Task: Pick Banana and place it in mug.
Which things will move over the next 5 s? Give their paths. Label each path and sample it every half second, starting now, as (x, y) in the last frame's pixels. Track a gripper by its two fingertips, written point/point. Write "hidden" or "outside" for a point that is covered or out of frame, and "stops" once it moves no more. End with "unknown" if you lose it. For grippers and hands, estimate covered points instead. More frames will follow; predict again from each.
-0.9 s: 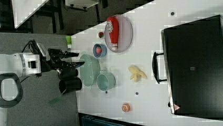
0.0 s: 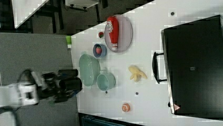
yellow peeled toy banana: (137, 73) (137, 73) (137, 73) (137, 73) (137, 74) (132, 75) (126, 75) (103, 79) (92, 85) (82, 92) (85, 91)
black two-finger robot gripper: (74, 79)/(80, 90) (101, 78)/(109, 88) (121, 77)/(131, 84) (132, 73)/(141, 78) (139, 75)/(144, 77) (134, 75)/(138, 77) (127, 76)/(131, 77) (104, 79)/(108, 80) (94, 85)/(97, 87) (84, 91)/(86, 93) (84, 91)/(88, 95)

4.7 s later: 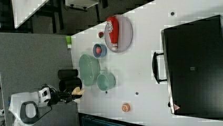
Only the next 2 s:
yellow peeled toy banana: (78, 94) (90, 89) (101, 84) (102, 83) (102, 82)
black two-finger robot gripper: (79, 94)/(82, 96) (88, 89)/(92, 94) (95, 85)/(101, 92) (87, 79)/(94, 88) (79, 73)/(86, 84)

